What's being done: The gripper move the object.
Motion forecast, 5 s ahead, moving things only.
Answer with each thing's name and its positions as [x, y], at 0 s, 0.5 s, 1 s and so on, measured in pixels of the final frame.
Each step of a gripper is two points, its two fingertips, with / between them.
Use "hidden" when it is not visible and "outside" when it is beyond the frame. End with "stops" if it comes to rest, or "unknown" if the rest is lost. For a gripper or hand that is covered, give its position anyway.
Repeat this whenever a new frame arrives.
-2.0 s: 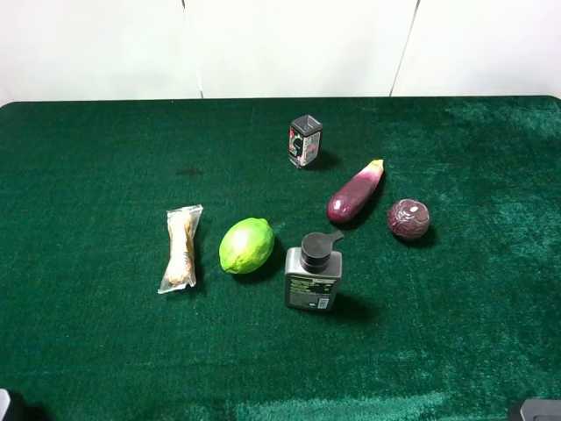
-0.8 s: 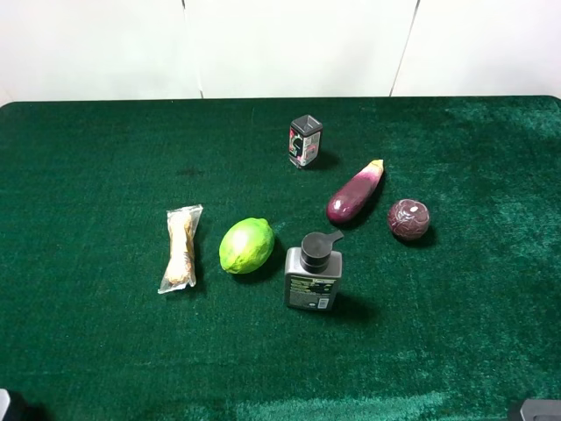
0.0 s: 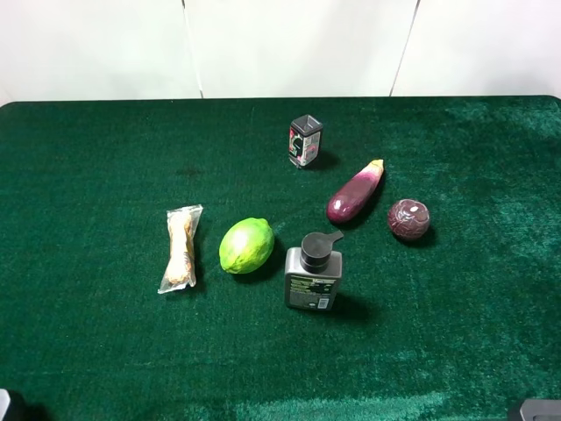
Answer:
small black and pink container: [305, 141] [305, 141] [305, 141] [305, 141] [305, 141] [305, 141] [305, 141] [305, 141] [305, 141] [307, 133] [313, 115]
black robot gripper: outside [467, 25]/[554, 8] [371, 45]/[437, 24] [302, 87]/[358, 61] [283, 111]/[334, 89] [280, 133]/[327, 109] [285, 148]/[331, 124] [282, 154]/[327, 130] [287, 155]/[320, 136] [297, 146]/[315, 135] [302, 129]/[321, 117]

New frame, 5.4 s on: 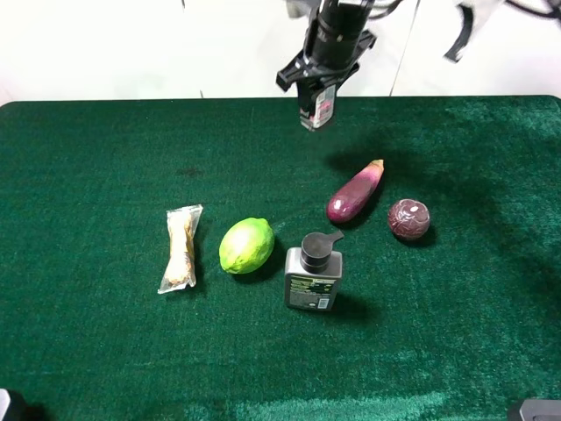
small black and pink container: [317, 101] [352, 89] [386, 76] [428, 85] [477, 122] [477, 178] [464, 215] [461, 229] [471, 232] [474, 241] [469, 246]
black robot gripper: [306, 115]/[325, 103] [337, 104]/[360, 91] [369, 92]/[395, 79] [407, 102]/[435, 87] [454, 138]/[482, 122] [455, 192]/[482, 176] [444, 226]/[471, 211] [443, 240]/[467, 224] [453, 244]/[474, 227] [456, 251]/[477, 235] [449, 254]/[475, 235]

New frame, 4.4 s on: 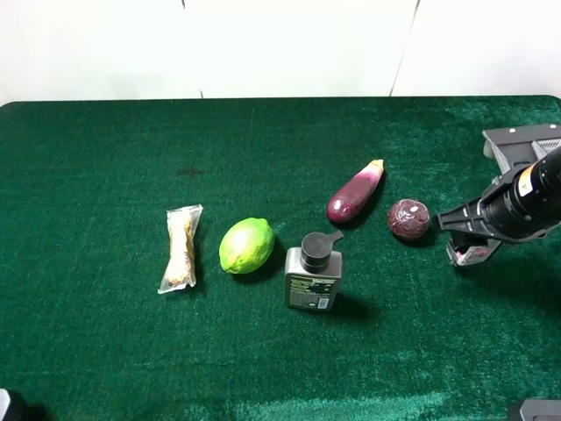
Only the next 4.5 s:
black robot gripper: [457, 251]/[478, 234] [450, 255]/[475, 236] [448, 250]/[482, 226] [446, 245]/[489, 215] [473, 225]/[526, 192] [542, 211]/[556, 178] outside outside outside outside

